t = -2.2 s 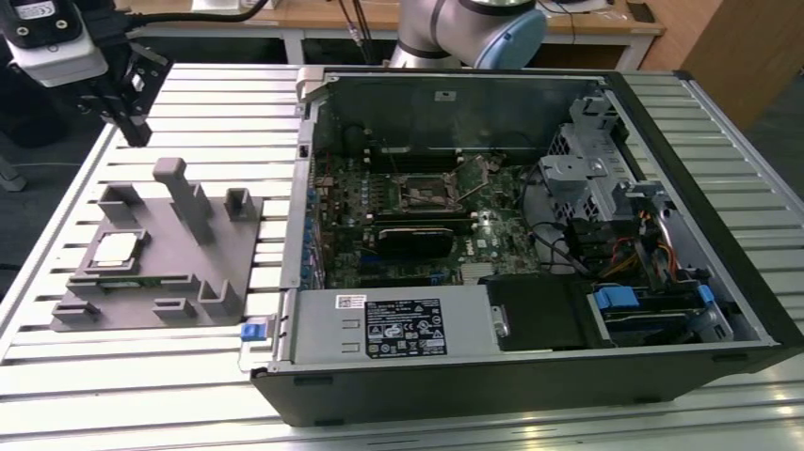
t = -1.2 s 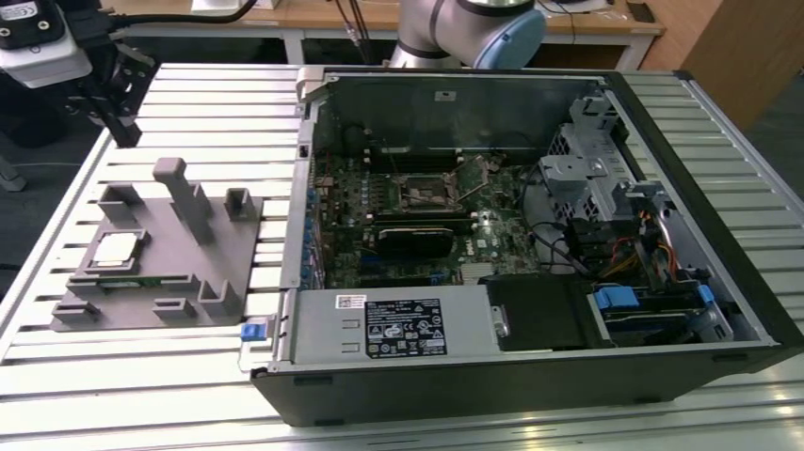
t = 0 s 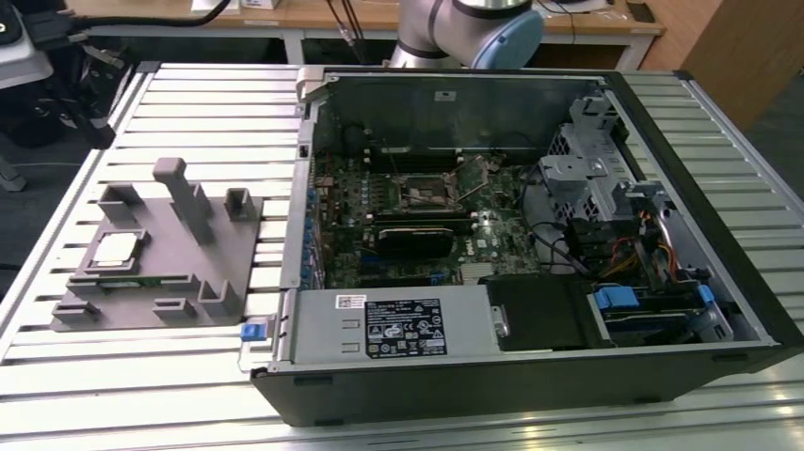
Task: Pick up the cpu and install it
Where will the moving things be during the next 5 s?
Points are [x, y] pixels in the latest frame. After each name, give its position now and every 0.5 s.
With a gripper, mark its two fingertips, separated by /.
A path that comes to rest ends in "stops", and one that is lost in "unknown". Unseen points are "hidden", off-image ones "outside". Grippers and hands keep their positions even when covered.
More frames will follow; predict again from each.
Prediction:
gripper: [116, 155]/[116, 155] [104, 156]/[103, 156] [90, 157]/[89, 157] [80, 158]/[80, 158] [71, 159]/[71, 159] [65, 160]/[65, 160] [58, 161]/[57, 161] stops

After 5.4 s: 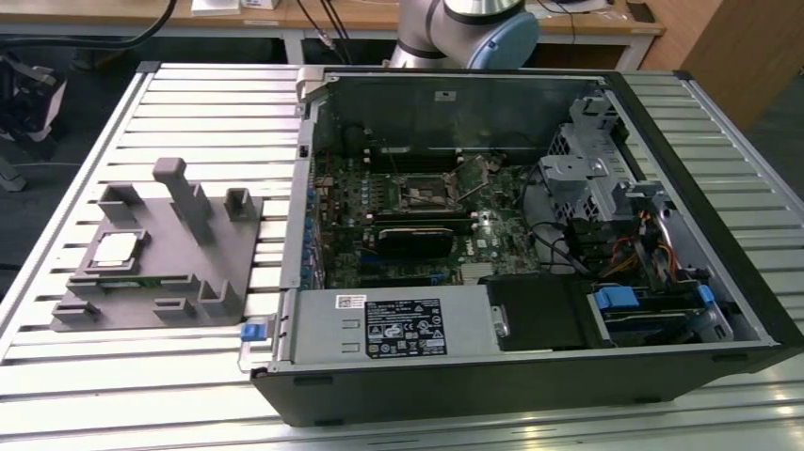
gripper: [59, 167]/[59, 167] [60, 168]/[59, 168] [61, 169]/[60, 169] [62, 171]/[61, 171] [63, 172]/[62, 172] [64, 173]/[63, 173] [65, 175]/[64, 174] [65, 176]/[65, 176] stops

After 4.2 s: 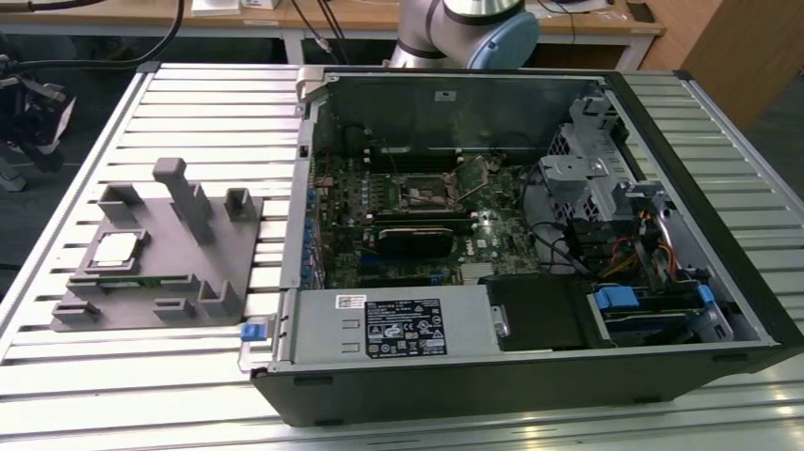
gripper: [66, 178]/[66, 178] [67, 179]/[67, 179] [69, 181]/[68, 181] [70, 183]/[69, 183] [71, 185]/[71, 185] [73, 187]/[72, 187] [74, 189]/[74, 189] [75, 190]/[75, 190] [77, 192]/[76, 192] [78, 194]/[78, 194] [81, 198]/[80, 198]

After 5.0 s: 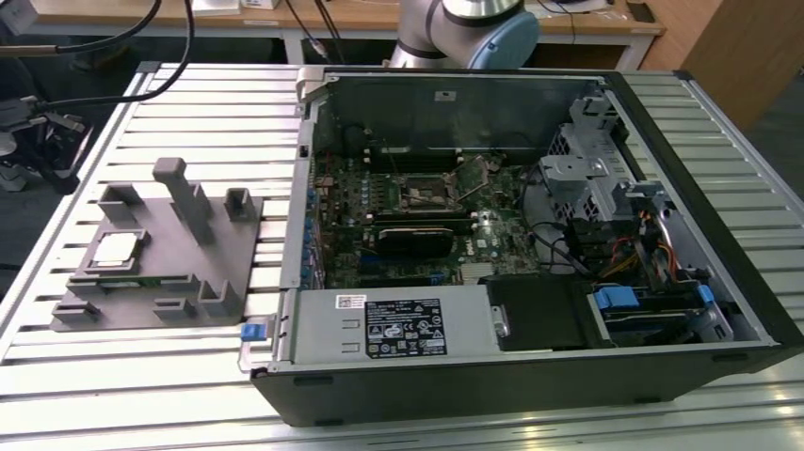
gripper: [81, 198]/[80, 198] [82, 201]/[82, 201] [93, 205]/[76, 204] [102, 207]/[69, 206] [111, 210]/[63, 209] [117, 213]/[60, 211] [120, 218]/[64, 216] [122, 222]/[66, 220] [123, 224]/[68, 222] stops

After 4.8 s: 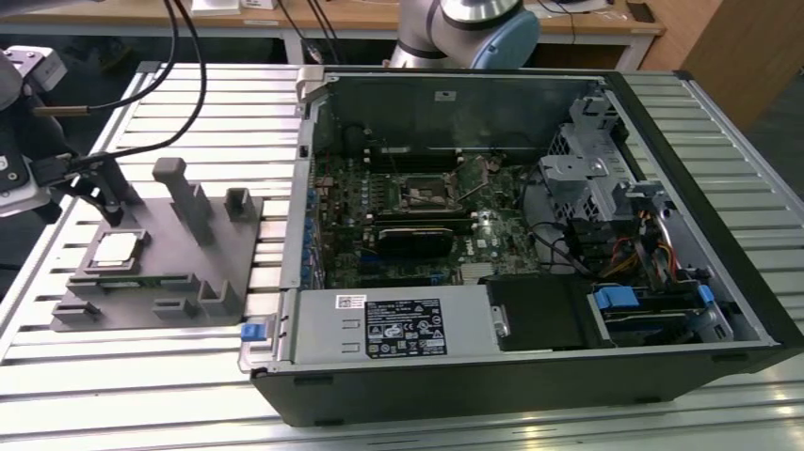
gripper: [124, 228]/[69, 226] [125, 231]/[70, 229] [126, 232]/[71, 231] [133, 239]/[79, 238] [138, 242]/[84, 242] [141, 245]/[88, 245] [142, 247]/[89, 248] [143, 249]/[90, 250] [145, 250]/[93, 251] [146, 253]/[96, 254] [146, 255]/[101, 256]

